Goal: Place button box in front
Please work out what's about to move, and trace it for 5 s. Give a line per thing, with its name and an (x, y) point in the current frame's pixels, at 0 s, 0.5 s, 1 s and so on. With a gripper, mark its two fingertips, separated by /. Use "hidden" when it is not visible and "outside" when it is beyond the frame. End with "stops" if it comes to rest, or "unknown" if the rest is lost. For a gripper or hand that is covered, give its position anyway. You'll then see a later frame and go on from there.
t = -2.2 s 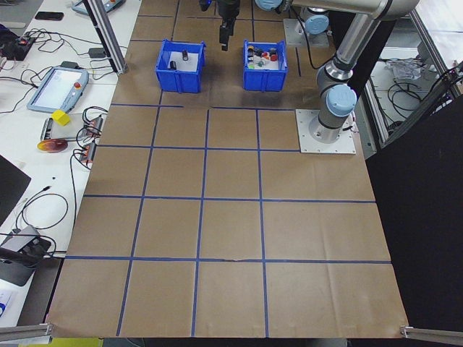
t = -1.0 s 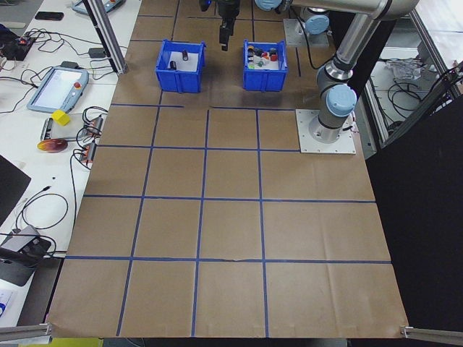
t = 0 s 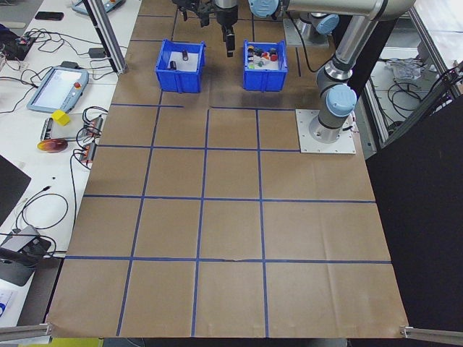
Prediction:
blue bin with colored buttons: (265, 66) (265, 66) (265, 66) (265, 66) (265, 66) (264, 66) (263, 66) (262, 66) (257, 65) (238, 61) (219, 57)
blue bin with black cylinders: (180, 67) (180, 67) (180, 67) (180, 66) (180, 66) (179, 60) (177, 41) (175, 21) (175, 5) (188, 4) (200, 2)
left gripper: (185, 20)/(205, 20) (189, 35)/(209, 36) (190, 50)/(210, 51) (188, 60)/(208, 61) (192, 60)/(204, 60) (195, 59)/(201, 60) outside outside outside outside outside
right gripper: (230, 57)/(227, 43) (241, 55)/(253, 50) (253, 54)/(274, 55) (265, 55)/(286, 56) (271, 57)/(292, 57) (276, 59)/(295, 59) (276, 60)/(290, 60) (277, 61)/(286, 61) (273, 61)/(278, 61) (256, 58)/(261, 58) (238, 54)/(243, 55)

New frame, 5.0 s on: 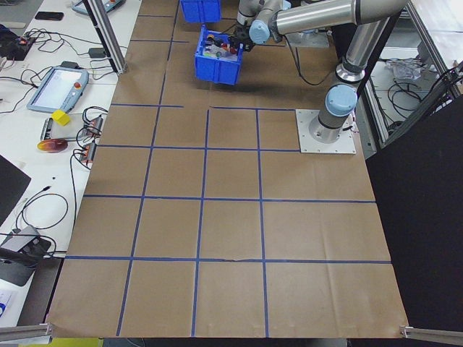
blue bin with colored buttons: (218, 57) (205, 59) (192, 60) (178, 61) (177, 63) stops
blue bin with black cylinders: (200, 2) (206, 2) (212, 1) (218, 1) (220, 1) (221, 1) (226, 8) (231, 14) (234, 21) (235, 28) (237, 38)
left gripper: outside outside outside outside outside outside outside outside (250, 12)/(254, 12) (252, 20)/(256, 20) (252, 27)/(259, 28)
right gripper: (238, 54)/(242, 55) (224, 55)/(229, 56) (211, 56)/(215, 57) (197, 57)/(201, 58) (195, 58)/(200, 58) (195, 59)/(200, 59) (202, 52)/(202, 47) (209, 46)/(204, 36) (217, 42)/(212, 30) (224, 41)/(225, 28) (228, 44)/(230, 31)

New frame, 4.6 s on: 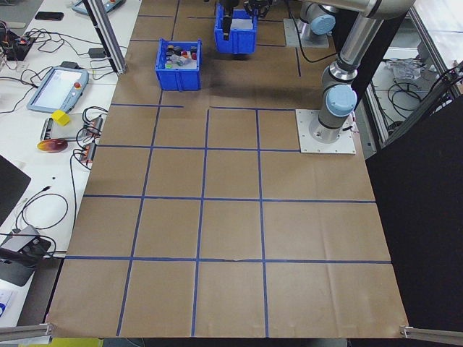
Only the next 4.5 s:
blue bin with black cylinders: (235, 30) (237, 39) (240, 49) (242, 56) stops
left gripper: (252, 21)/(257, 21) (252, 29)/(259, 29) (251, 37)/(261, 38) (251, 39)/(263, 41) (253, 25)/(267, 26) (254, 14)/(270, 14) outside outside outside outside
right gripper: (226, 40)/(228, 27) (228, 45)/(230, 31) (230, 49)/(232, 35) (232, 53)/(234, 38) (231, 53)/(235, 39) (230, 54)/(236, 39) (229, 56)/(236, 41) stops

